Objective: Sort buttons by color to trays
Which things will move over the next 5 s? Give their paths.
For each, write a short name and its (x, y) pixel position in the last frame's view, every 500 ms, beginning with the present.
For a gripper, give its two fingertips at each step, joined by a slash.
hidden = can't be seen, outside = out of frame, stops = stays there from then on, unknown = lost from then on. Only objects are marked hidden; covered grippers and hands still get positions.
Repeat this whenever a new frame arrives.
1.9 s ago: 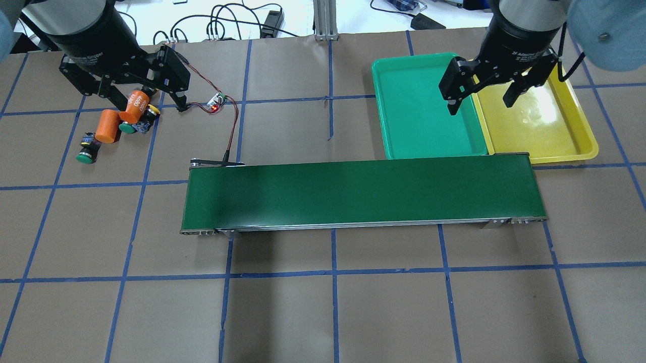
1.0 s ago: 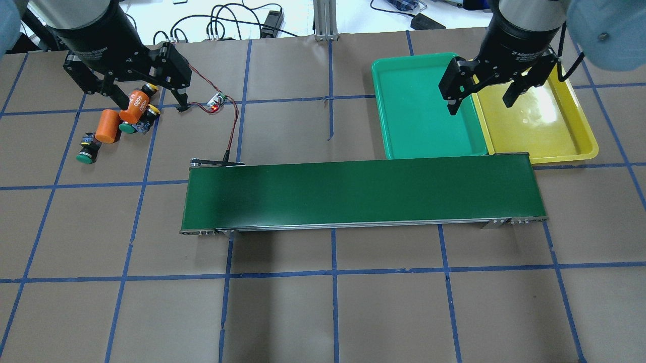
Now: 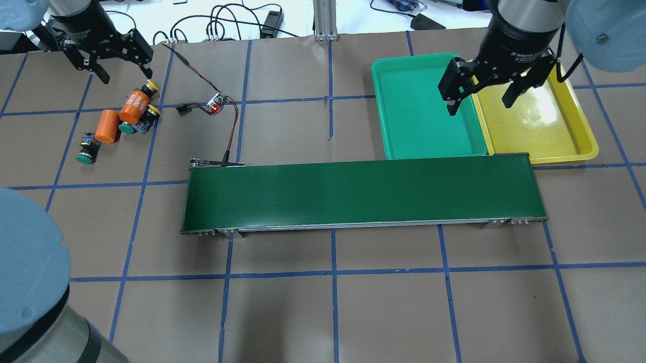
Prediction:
orange cylinder with white 4680 lettering: (135, 106) (135, 106) (135, 106) (134, 107) (133, 104) (135, 100) (147, 106) (172, 134) (197, 162) (211, 174) (225, 185)
robot's left gripper: (108, 80)/(146, 76) (100, 93)/(132, 92) (111, 106)/(141, 105) (118, 114)/(146, 113) (126, 115)/(141, 114) (126, 108)/(141, 109) (127, 116)/(140, 120) (166, 143)/(177, 153) (188, 164)/(193, 181) (206, 178)/(209, 196) (213, 178)/(217, 197)

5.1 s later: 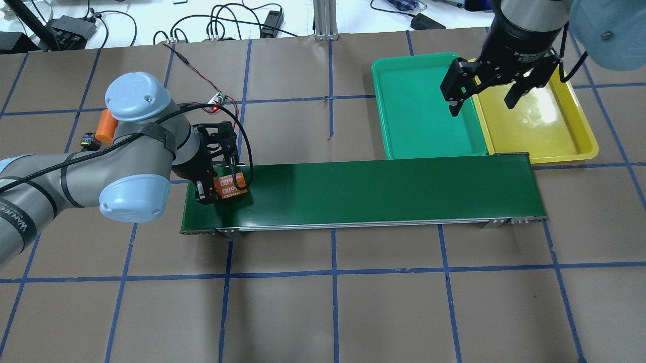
orange cylinder with white 4680 lettering: (227, 187) (232, 186) (238, 186) (247, 186) (255, 186) (264, 186) (272, 186) (280, 186) (290, 187) (299, 191) (307, 190)
plain orange cylinder: (107, 126) hidden hidden (107, 126) (107, 126) (107, 126) (107, 126) (108, 126) (112, 123) (125, 125) (164, 158)
robot's left gripper: (214, 178)/(217, 197) (206, 161)/(213, 195) (173, 144)/(186, 176) (120, 109)/(139, 133) (84, 111)/(108, 126) (92, 124)/(120, 129) (96, 129)/(124, 133) (102, 133)/(124, 135) (98, 130)/(114, 132) (110, 127)/(123, 134) (151, 158)/(156, 172)
robot's right gripper: (454, 113)/(505, 107) (454, 111)/(505, 105) (456, 108)/(508, 101) (458, 102)/(512, 96) (458, 102)/(511, 96) (458, 102)/(511, 97) (456, 106)/(508, 101) (444, 107)/(492, 101) (447, 131)/(484, 113) (487, 148)/(508, 117) (513, 173)/(521, 138)

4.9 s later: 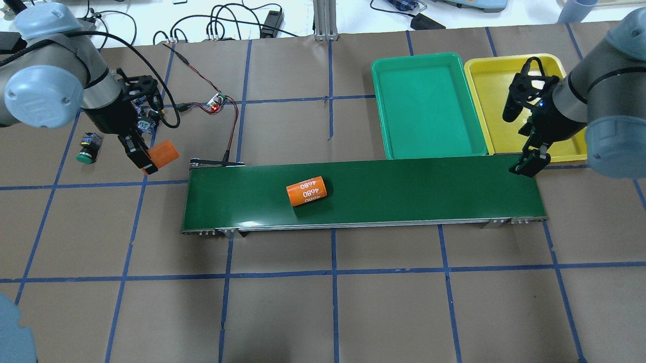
orange cylinder with white 4680 lettering: (306, 191) (314, 190) (323, 189) (331, 189) (339, 189) (348, 189) (357, 189) (366, 188) (375, 188) (384, 187) (391, 187)
plain orange cylinder: (158, 156) (199, 168) (229, 180) (237, 194) (245, 200) (254, 199) (263, 198) (272, 197) (281, 197) (290, 197) (297, 196)
robot's left gripper: (146, 157)/(151, 170) (190, 166)/(191, 183) (218, 174)/(218, 194) (223, 182)/(222, 211) (209, 163)/(211, 200) (121, 140)/(142, 167) (67, 139)/(99, 145) (63, 127)/(95, 127) (61, 131)/(92, 131) (71, 143)/(100, 142) (83, 146)/(100, 146)
robot's right gripper: (512, 170)/(521, 136) (514, 189)/(514, 152) (505, 192)/(497, 156) (496, 193)/(487, 157) stops

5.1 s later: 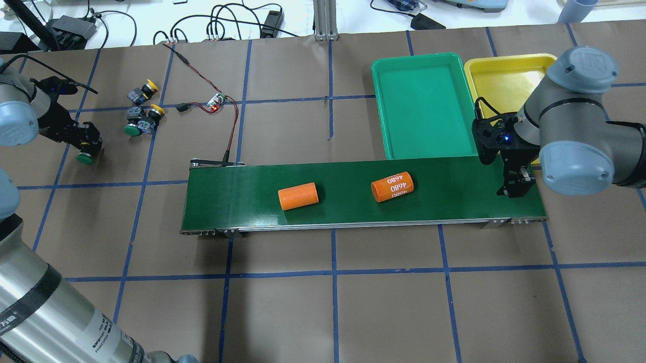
orange cylinder with white 4680 lettering: (392, 187) (402, 186) (411, 186) (420, 186) (428, 185) (438, 185) (449, 184) (458, 184) (465, 183) (475, 183) (484, 183)
plain orange cylinder: (298, 196) (308, 196) (318, 196) (326, 195) (334, 195) (343, 195) (354, 194) (363, 194) (370, 193) (381, 193) (390, 193)
green push button: (89, 148) (113, 150) (138, 152) (160, 155) (191, 173) (229, 195) (245, 200) (254, 200) (260, 200) (271, 199) (280, 199)
robot's left gripper: (85, 146)/(99, 146) (88, 141)/(98, 142) (129, 129)/(138, 133) (174, 157)/(181, 164) (226, 175)/(230, 186) (233, 188)/(237, 203) (204, 145)/(214, 175) (137, 101)/(157, 123) (130, 113)/(157, 122) (156, 100)/(177, 116) (144, 103)/(166, 116)

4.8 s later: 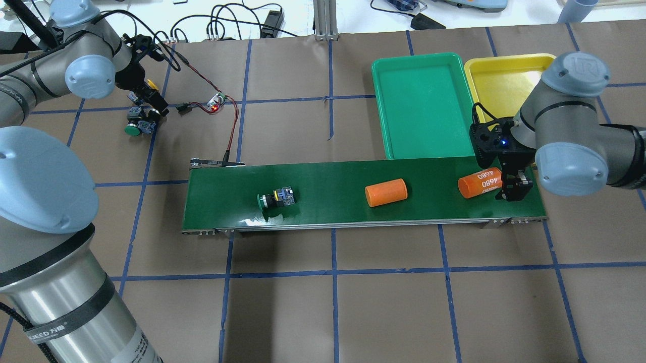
orange cylinder with white 4680 lettering: (480, 183) (489, 183) (497, 183) (506, 181) (514, 180) (523, 178) (534, 179) (540, 179) hidden hidden (575, 201)
plain orange cylinder: (387, 193) (395, 193) (403, 192) (412, 191) (420, 191) (429, 191) (438, 190) (446, 190) (454, 190) (464, 189) (473, 189)
green push button: (277, 199) (285, 199) (293, 199) (302, 198) (310, 198) (318, 198) (327, 197) (335, 197) (342, 197) (351, 196) (361, 196)
yellow push button: (151, 119) (151, 119) (151, 119) (156, 123) (162, 128) (182, 145) (219, 177) (237, 189) (243, 189) (253, 189) (262, 189)
robot's left gripper: (144, 98)/(165, 113) (148, 107)/(170, 119) (151, 114)/(173, 124) (157, 117)/(165, 122) (151, 108)/(158, 113) (190, 145)/(194, 153) (231, 177)/(235, 188) (235, 172)/(245, 196) (173, 120)/(193, 143) (121, 107)/(149, 119) (110, 119)/(142, 119)

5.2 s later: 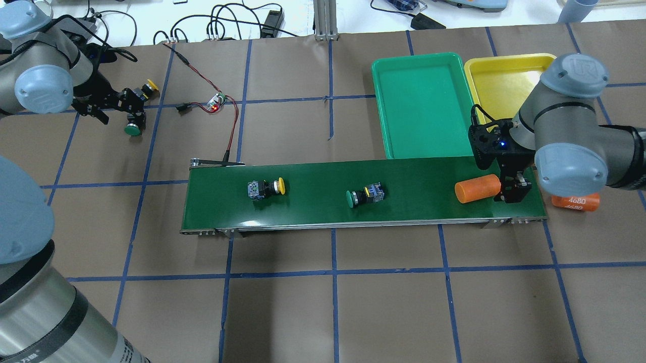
plain orange cylinder: (477, 189) (484, 188) (494, 186) (503, 184) (510, 178) (519, 175) (528, 175) (546, 177) (568, 186) (575, 190) (575, 190)
green push button: (365, 196) (372, 195) (382, 195) (392, 194) (401, 194) (411, 193) (419, 193) (428, 193) (437, 193) (447, 192) (456, 192)
yellow push button: (266, 189) (272, 188) (283, 188) (293, 187) (302, 187) (310, 187) (318, 187) (327, 186) (335, 186) (345, 186) (354, 185)
green push button: (134, 121) (134, 121) (135, 121) (138, 120) (146, 114) (175, 125) (204, 165) (219, 184) (228, 187) (241, 197) (252, 197)
robot's left gripper: (109, 121)/(141, 119) (109, 111)/(139, 108) (120, 118)/(149, 114) (132, 119)/(146, 118) (134, 115)/(148, 111) (174, 122)/(190, 114) (202, 171)/(218, 161) (213, 192)/(229, 183) (220, 193)/(234, 182) (221, 194)/(240, 177) (206, 174)/(234, 148)

